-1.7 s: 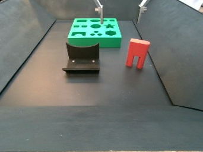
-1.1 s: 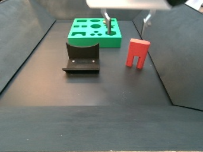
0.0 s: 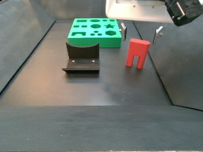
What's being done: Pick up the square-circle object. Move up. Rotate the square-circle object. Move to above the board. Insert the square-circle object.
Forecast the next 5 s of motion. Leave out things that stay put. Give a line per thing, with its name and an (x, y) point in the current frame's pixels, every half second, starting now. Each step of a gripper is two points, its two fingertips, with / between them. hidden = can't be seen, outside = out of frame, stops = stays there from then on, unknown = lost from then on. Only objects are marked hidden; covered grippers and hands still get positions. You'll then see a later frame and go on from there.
red square-circle two-legged peg: (138, 53) (138, 53) (138, 53) (138, 53) (139, 52) (137, 51) (137, 49) (137, 36) (133, 20) (132, 7) (133, 4)
gripper: (125, 40)/(151, 43) (125, 45)/(150, 48) (128, 49)/(151, 52) (128, 49)/(152, 53) (133, 49)/(144, 50) (131, 48)/(142, 50) (132, 46)/(142, 48) (132, 34)/(144, 35) (126, 16)/(139, 17) outside outside

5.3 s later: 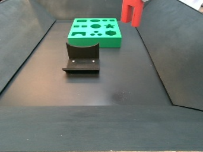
red square-circle two-legged peg: (133, 3) (132, 4) (132, 4) (132, 4) (132, 4) (133, 4) (133, 4) (133, 4) (132, 17) (129, 32) (128, 43)
gripper: outside outside outside outside outside outside outside outside (138, 14)/(125, 14) (135, 30)/(123, 30) (132, 43)/(121, 43)

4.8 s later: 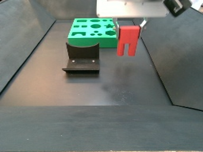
red square-circle two-legged peg: (128, 40) (127, 47) (126, 50) stops
gripper: (133, 39)/(122, 39) (131, 48)/(121, 48) (137, 46)/(114, 46) (140, 31)/(115, 31) (140, 28)/(117, 31) (137, 27)/(120, 33) (134, 26)/(123, 34) (130, 25)/(128, 35) (126, 25)/(133, 36) (122, 25)/(137, 35) (119, 26)/(140, 34)

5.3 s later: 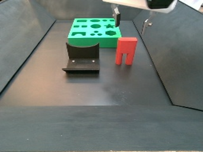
red square-circle two-legged peg: (126, 50) (126, 50) (126, 50) (126, 50) (129, 47) (135, 38) (143, 24) (150, 11) (157, 0) hidden hidden
gripper: (118, 27)/(141, 33) (117, 28)/(142, 31) (117, 30)/(142, 30) (116, 42)/(140, 42) (122, 50)/(132, 50) (128, 41)/(139, 41) (135, 25)/(148, 25) (143, 3)/(158, 3) outside outside outside

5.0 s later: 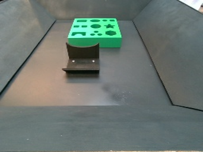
red square-circle two-legged peg: hidden hidden hidden hidden (109, 1) (109, 6) (110, 10) (110, 10) (110, 10) (110, 10) (109, 16)
gripper: outside outside outside outside outside (105, 7)/(113, 7) (106, 9)/(113, 9) (106, 9)/(113, 9) (106, 9)/(113, 9) (106, 9)/(113, 9) (105, 15)/(112, 15)

